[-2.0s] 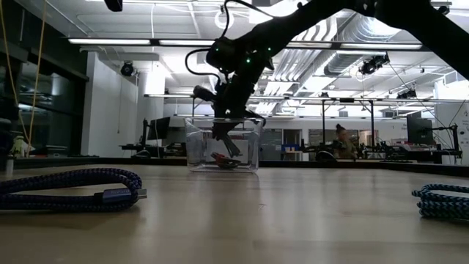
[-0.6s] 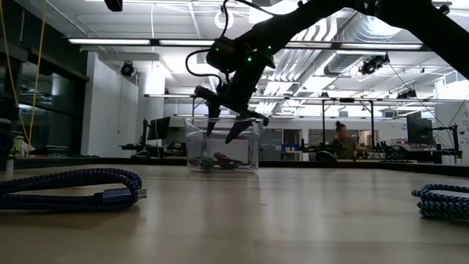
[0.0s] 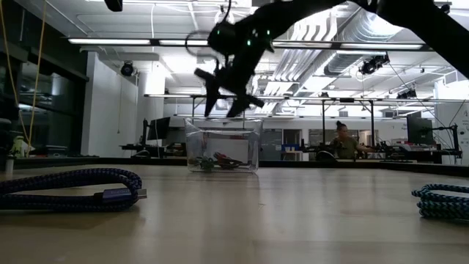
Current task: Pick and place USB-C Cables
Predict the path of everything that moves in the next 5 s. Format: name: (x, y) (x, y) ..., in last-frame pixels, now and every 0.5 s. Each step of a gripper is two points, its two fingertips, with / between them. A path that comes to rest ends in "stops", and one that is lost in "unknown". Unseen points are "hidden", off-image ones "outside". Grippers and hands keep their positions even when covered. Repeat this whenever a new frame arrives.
robot's right gripper: (206, 117)/(223, 125) (245, 56)/(256, 64) outside/(271, 3) outside outside outside outside outside outside outside outside

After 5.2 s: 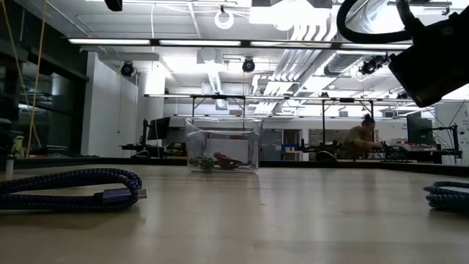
teal braided cable: (465, 198) hidden hidden (325, 101) (252, 35) (230, 23) (225, 29) (220, 35) (221, 111) (227, 140) (227, 144)
robot's right gripper: outside outside outside (368, 103)/(368, 103) (233, 17)/(233, 17) outside outside (216, 14)/(216, 14) (217, 107)/(217, 107) (221, 139)/(222, 139) (220, 139)/(224, 140)

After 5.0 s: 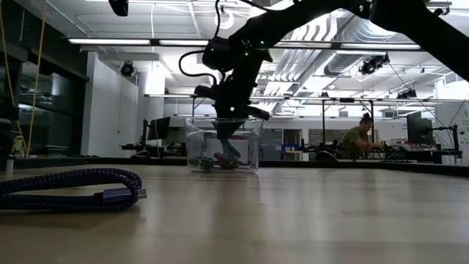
teal braided cable: (227, 144) (218, 163) stops
robot's left gripper: outside outside outside outside outside outside outside outside (129, 4)/outside (26, 98)/outside (34, 225)/outside
robot's right gripper: (220, 139)/(224, 140) (216, 136)/(230, 140) (234, 93)/(245, 97) (251, 19)/(258, 39) outside outside outside outside outside/(261, 1) outside/(262, 8) outside/(264, 14)

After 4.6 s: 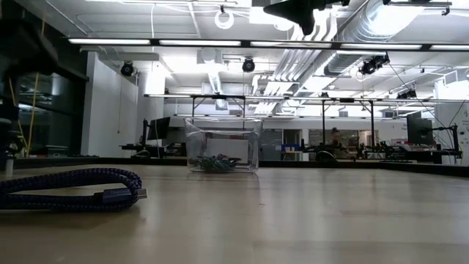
navy braided cable: (59, 191) (59, 191) (60, 183) (110, 98) (142, 29) (155, 1) (156, 2) (178, 7) (234, 67) (230, 117) (220, 126)
robot's left gripper: (22, 141)/outside (33, 236)/outside (48, 213)/(46, 214) (119, 113)/(119, 113) outside outside outside outside (237, 66)/(237, 66) (231, 118)/(231, 118) (223, 127)/(223, 127)

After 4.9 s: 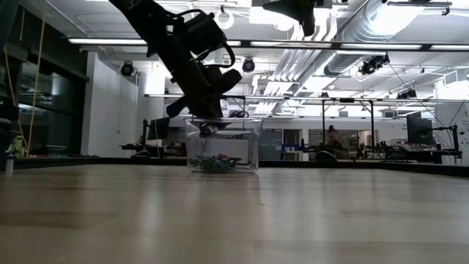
grey-green coiled cable: (210, 164) (207, 164) (194, 166) (187, 166) (186, 166) (184, 166) (182, 166) (181, 166) stops
teal braided cable: (218, 163) (215, 163) (201, 164) (194, 164) (194, 164) (192, 164) (190, 164) (188, 165) (186, 165) stops
navy braided cable: (222, 125) (214, 131) (201, 122) (203, 108) (201, 127) (198, 133) (195, 140) (191, 149) (188, 155) stops
clear plastic bin: (224, 145) (219, 145) (202, 144) (195, 144) (195, 144) (193, 143) (191, 143) (190, 143) stops
red coiled cable: (227, 161) (225, 161) (213, 161) (207, 161) (206, 161) (204, 161) (202, 161) (201, 161) stops
robot's left gripper: (223, 125)/(223, 125) (216, 133)/(216, 133) (202, 126)/(202, 126) (207, 109)/(207, 109) (207, 133)/(207, 133) (199, 142)/(199, 142) (197, 145)/(197, 145) (196, 145)/(198, 145) (195, 143)/(203, 143) (193, 144)/(205, 142) (195, 138)/(207, 136)

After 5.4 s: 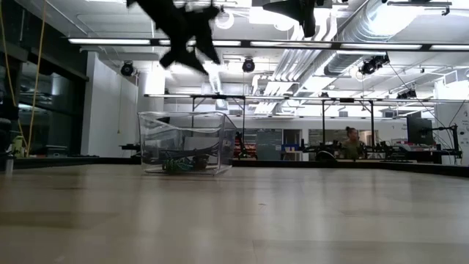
robot's left gripper: (208, 75)/(218, 68) (196, 12)/(204, 2) outside outside outside (110, 4)/(110, 4) (114, 17)/(114, 17) stops
robot's right gripper: outside/(262, 7) outside/(262, 7) outside/(262, 7) outside/(262, 6) outside/(262, 7) outside/(262, 7) outside/(281, 7) outside/(328, 0) (376, 6)/(376, 6) (366, 43)/(366, 43) (367, 69)/(367, 69)

